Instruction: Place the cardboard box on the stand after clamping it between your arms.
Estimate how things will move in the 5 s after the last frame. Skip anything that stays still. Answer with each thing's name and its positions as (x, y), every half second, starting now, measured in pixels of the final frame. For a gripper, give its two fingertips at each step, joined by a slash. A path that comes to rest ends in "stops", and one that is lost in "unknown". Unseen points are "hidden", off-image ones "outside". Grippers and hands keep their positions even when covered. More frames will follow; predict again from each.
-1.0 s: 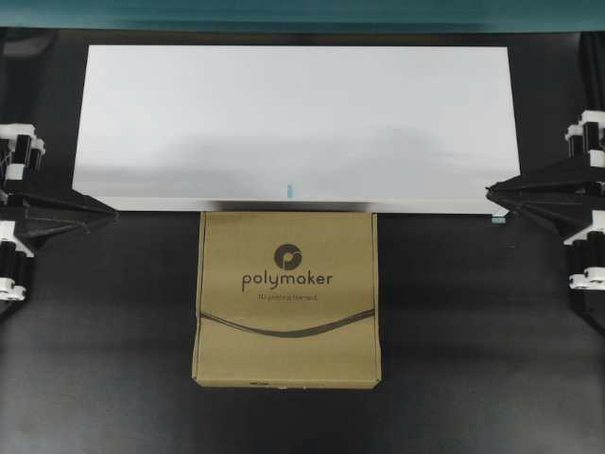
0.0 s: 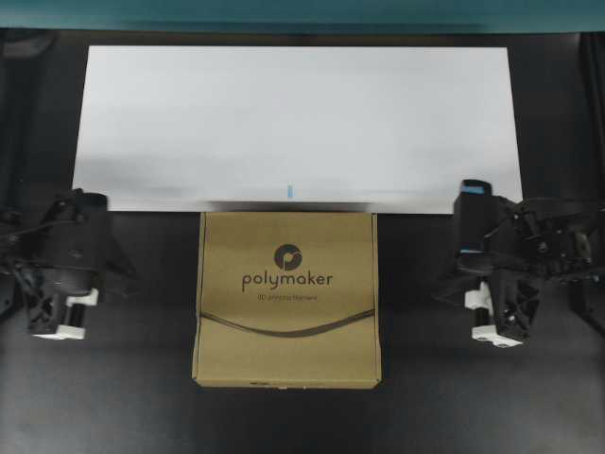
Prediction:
brown cardboard box: (287, 300) (287, 300) (287, 300) (286, 300) (284, 275) (282, 234) (280, 193) (288, 144) (291, 115) (286, 117) (285, 116)
robot's left gripper: (151, 272)/(148, 289) (180, 267)/(174, 322) (208, 277)/(203, 330) (223, 281)/(218, 334) (215, 276)/(210, 331) (205, 206)/(201, 271) (211, 173)/(210, 233) (208, 109)/(214, 165) (219, 71)/(227, 125) (209, 73)/(215, 127) (201, 63)/(210, 117)
robot's right gripper: (429, 304)/(428, 283) (415, 332)/(413, 273) (380, 340)/(376, 283) (360, 343)/(356, 286) (356, 343)/(354, 284) (369, 297)/(368, 227) (363, 256)/(361, 191) (350, 187)/(351, 126) (355, 141)/(364, 84) (358, 147)/(366, 89) (360, 143)/(368, 84)

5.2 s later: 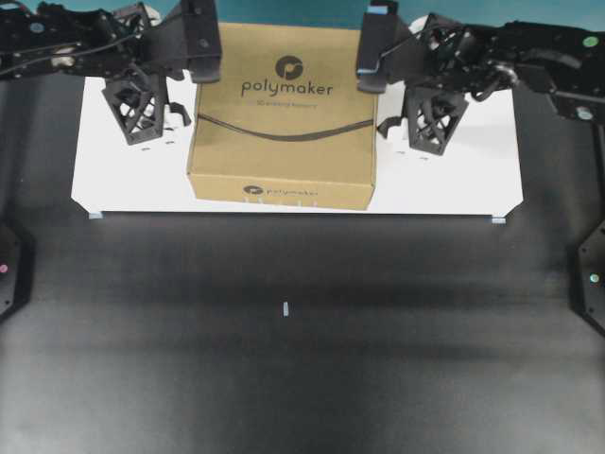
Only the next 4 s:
robot's left gripper: (197, 63)/(206, 118) (161, 82)/(169, 145) (103, 153)/(99, 227) (56, 161)/(46, 238) (43, 148)/(36, 223) (42, 158)/(35, 231) (43, 157)/(35, 230) (55, 164)/(47, 236) (58, 165)/(51, 236)
robot's right gripper: (363, 137)/(372, 78) (399, 128)/(413, 64) (441, 208)/(445, 130) (529, 245)/(520, 167) (551, 245)/(540, 169) (553, 253)/(542, 179) (558, 253)/(546, 179) (553, 256)/(540, 189) (557, 252)/(543, 184)

